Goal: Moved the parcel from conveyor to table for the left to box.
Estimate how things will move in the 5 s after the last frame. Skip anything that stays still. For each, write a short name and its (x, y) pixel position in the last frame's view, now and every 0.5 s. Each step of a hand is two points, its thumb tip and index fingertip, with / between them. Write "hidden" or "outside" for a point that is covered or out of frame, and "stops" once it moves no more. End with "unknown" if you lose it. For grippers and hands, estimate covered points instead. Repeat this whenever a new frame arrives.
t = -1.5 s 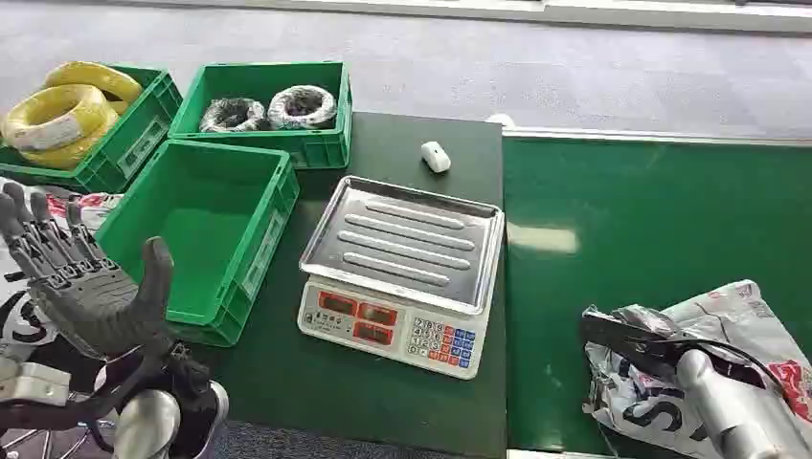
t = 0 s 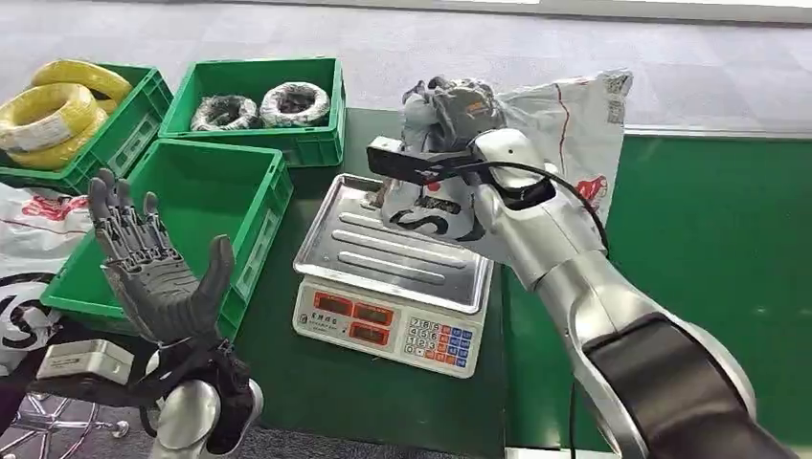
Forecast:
white printed plastic parcel: (507, 171) (429, 184) (417, 212) (421, 226) (417, 226) (422, 224) (426, 224) (412, 228) (338, 188) (175, 124) (101, 132)
left robot hand: (222, 241)/(150, 197) (231, 228)/(159, 177) (233, 220)/(159, 168) (254, 211)/(176, 150) (304, 193)/(218, 105) (385, 237)/(371, 166) (420, 273)/(446, 229) (418, 268)/(426, 241) (363, 216)/(368, 185) (232, 129)/(224, 99) (162, 121)/(150, 89)
right robot hand: (425, 132)/(424, 96) (343, 165)/(329, 122) (343, 187)/(310, 125) (376, 173)/(386, 90) (459, 114)/(556, 17) (527, 202)/(626, 103) (554, 257)/(643, 162) (555, 267)/(645, 168) (551, 272)/(642, 176) (548, 289)/(635, 194) (545, 295)/(631, 200)

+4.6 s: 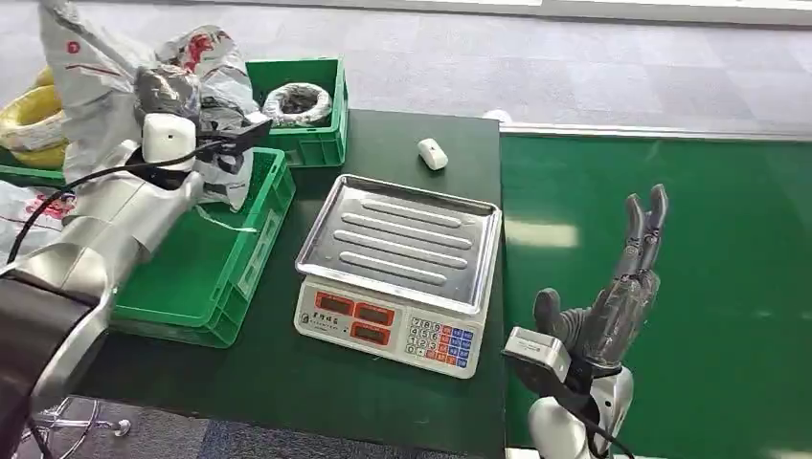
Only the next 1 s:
white printed plastic parcel: (142, 112) (91, 137) (99, 188)
left robot hand: (206, 112)/(195, 81) (151, 123)/(138, 91) (142, 137)/(122, 99)

